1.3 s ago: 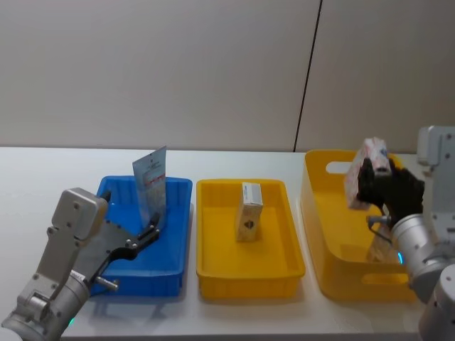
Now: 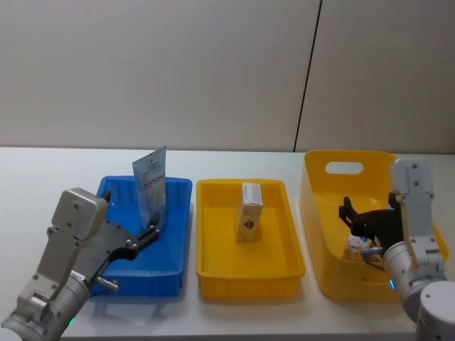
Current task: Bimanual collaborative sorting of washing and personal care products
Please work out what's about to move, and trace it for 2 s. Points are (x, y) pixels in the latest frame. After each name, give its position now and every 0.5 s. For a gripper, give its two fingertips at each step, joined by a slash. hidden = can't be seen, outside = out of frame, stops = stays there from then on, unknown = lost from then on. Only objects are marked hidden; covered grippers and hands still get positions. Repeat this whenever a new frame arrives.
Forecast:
right gripper: (346, 198)/(392, 194) (344, 183)/(395, 180) (343, 163)/(393, 163) (330, 172)/(380, 170) (317, 188)/(367, 181)

